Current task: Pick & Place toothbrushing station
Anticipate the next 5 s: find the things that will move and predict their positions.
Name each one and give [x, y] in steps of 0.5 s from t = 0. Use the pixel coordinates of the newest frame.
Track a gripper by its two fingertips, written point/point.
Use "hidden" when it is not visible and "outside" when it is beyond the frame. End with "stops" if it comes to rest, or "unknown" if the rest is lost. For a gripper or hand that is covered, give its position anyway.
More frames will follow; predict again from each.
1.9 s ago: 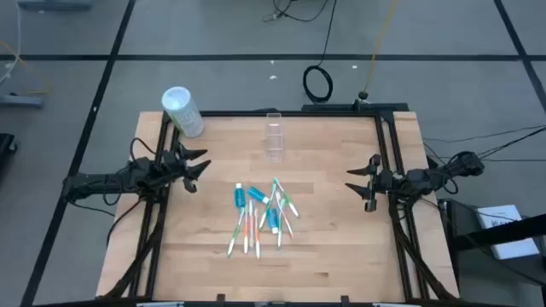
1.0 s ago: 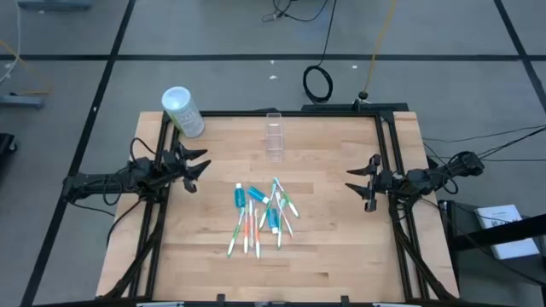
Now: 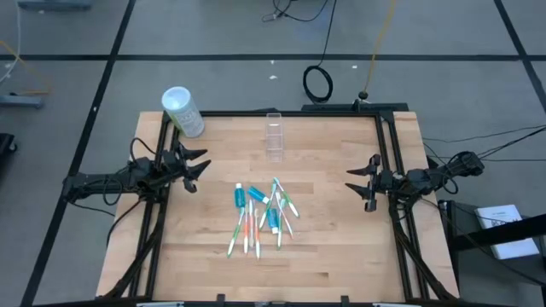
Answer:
robot's right gripper: [345, 185]/[346, 174] [345, 185]/[346, 174] [345, 185]/[346, 174] [350, 176]/[350, 168] [351, 174]/[352, 164] [334, 183]/[336, 170] [292, 182]/[297, 170] [276, 191]/[281, 180] [281, 190]/[285, 181] [283, 191]/[287, 183] [285, 188]/[287, 185]

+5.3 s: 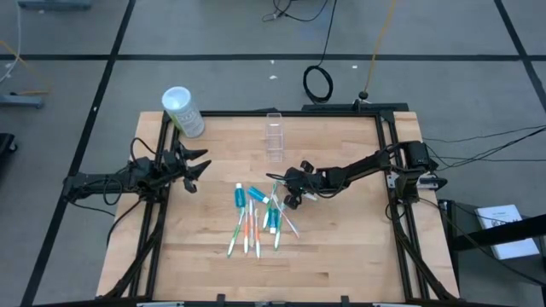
robot's right gripper: [286, 187]/[286, 187] [285, 186]/[285, 186] [281, 179]/[282, 179] [292, 180]/[295, 173] [288, 183]/[292, 175] [294, 181]/[295, 181] [289, 177]/[289, 177] [303, 182]/[304, 178] [308, 188]/[310, 181] [312, 189]/[312, 188] [297, 184]/[298, 183]

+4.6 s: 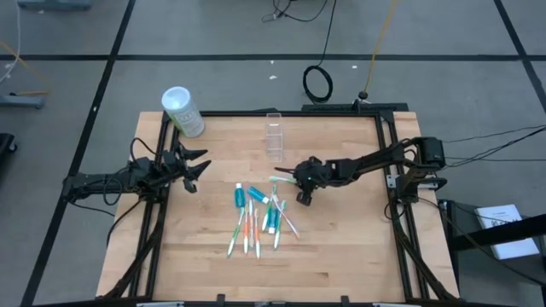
green and white toothbrush: [292, 181] [293, 181] [284, 174] [288, 174] [293, 174] [293, 169] [293, 168] [293, 166] [293, 166] [292, 166] [289, 163]
robot's left gripper: [208, 151]/[211, 161] [208, 151]/[211, 161] [208, 151]/[211, 161] [208, 151]/[211, 161] [204, 147]/[208, 157] [217, 163]/[217, 174] [243, 153]/[246, 163] [274, 150]/[276, 162] [289, 159]/[288, 171] [289, 160]/[288, 169] [288, 158]/[288, 160]
robot's right gripper: [310, 189]/[310, 188] [296, 182]/[296, 182] [282, 176]/[282, 176] [291, 174]/[291, 174] [291, 174]/[291, 174] [291, 169]/[291, 169] [290, 167]/[290, 166] stops

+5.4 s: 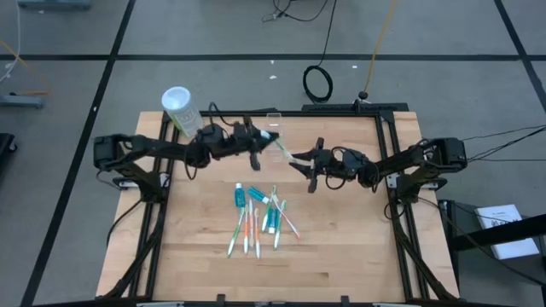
green and white toothbrush: [280, 147] [268, 101] [270, 107] [272, 113] [273, 115] [276, 116] stops
robot's left gripper: [277, 129]/[277, 130] [270, 92]/[270, 92] [271, 98]/[272, 98] [273, 104]/[274, 105] [273, 103]/[275, 104] [271, 103]/[273, 105] [274, 101]/[276, 103] [274, 121]/[274, 123] [251, 186]/[251, 189] [234, 218]/[234, 221] [238, 226]/[241, 232]

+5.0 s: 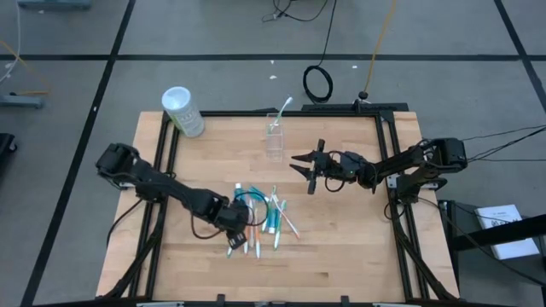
green and white toothbrush: [236, 233] [236, 233] [234, 229] [233, 218] [243, 198] [267, 177] [279, 168] [282, 167] [286, 166] [284, 153] [280, 138]
robot's left gripper: [238, 226]/[241, 232] [233, 227]/[239, 235] [230, 225]/[230, 226] [232, 218]/[232, 218] [243, 189]/[243, 189] [273, 165]/[274, 166] [290, 160]/[290, 161] [296, 161]/[296, 161] [295, 154]/[296, 163] [298, 146]/[300, 159] [298, 151]/[299, 154]
robot's right gripper: [290, 164]/[291, 158] [290, 163]/[291, 156] [290, 162]/[292, 156] [290, 162]/[292, 156] [290, 162]/[292, 156] [285, 168]/[285, 162] [284, 172]/[285, 164] [285, 168]/[285, 163] [285, 167]/[285, 166] stops

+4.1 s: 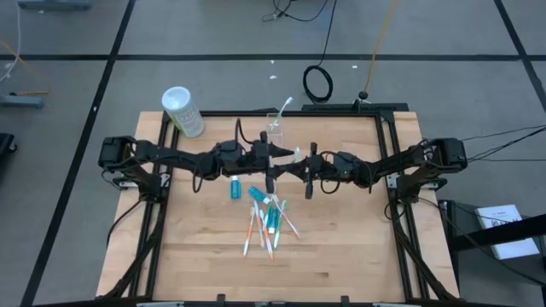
green and white toothbrush: [287, 165] [283, 150] [280, 135] [276, 119] [276, 116] stops
robot's left gripper: [295, 152]/[297, 163] [297, 146]/[300, 157] [298, 152]/[299, 153] [281, 108]/[281, 109] [279, 94]/[280, 94] [277, 97]/[277, 97] stops

